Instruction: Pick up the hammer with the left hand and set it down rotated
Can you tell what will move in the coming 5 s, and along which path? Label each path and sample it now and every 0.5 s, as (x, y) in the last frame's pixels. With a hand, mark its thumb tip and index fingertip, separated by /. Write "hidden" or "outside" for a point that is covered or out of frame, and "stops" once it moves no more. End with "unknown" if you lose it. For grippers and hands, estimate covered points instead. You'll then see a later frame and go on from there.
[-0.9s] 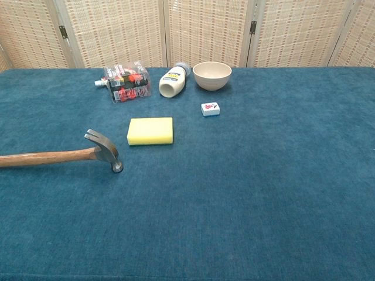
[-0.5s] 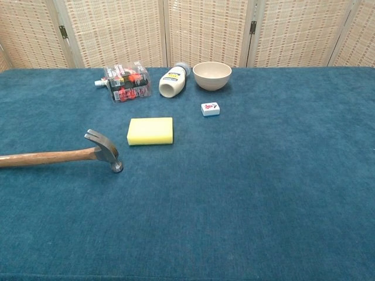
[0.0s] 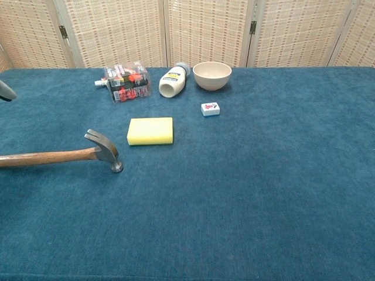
claw hammer with wooden handle: (63, 156) (63, 156) (63, 156) (63, 156) (63, 152) (64, 136) (74, 104) (78, 98) (82, 107) (79, 110) (78, 128)
five-fingered robot hand: (0, 146)/(16, 97) (46, 170)/(68, 128) (66, 165)/(82, 144) (70, 162)/(83, 151) (72, 159)/(83, 150) (75, 141)/(85, 135) (86, 108)/(97, 104) (95, 102)/(106, 98) (101, 112)/(111, 111) (96, 114)/(108, 116) (96, 134)/(108, 136)

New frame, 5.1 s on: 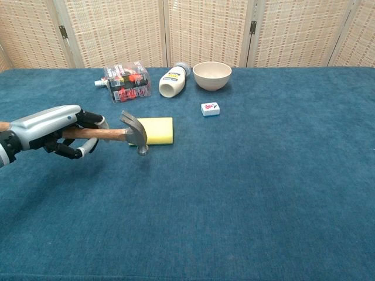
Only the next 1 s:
claw hammer with wooden handle: (77, 133) (96, 163) (96, 163)
five-fingered robot hand: (97, 139)/(108, 141) (69, 146)/(88, 90) outside

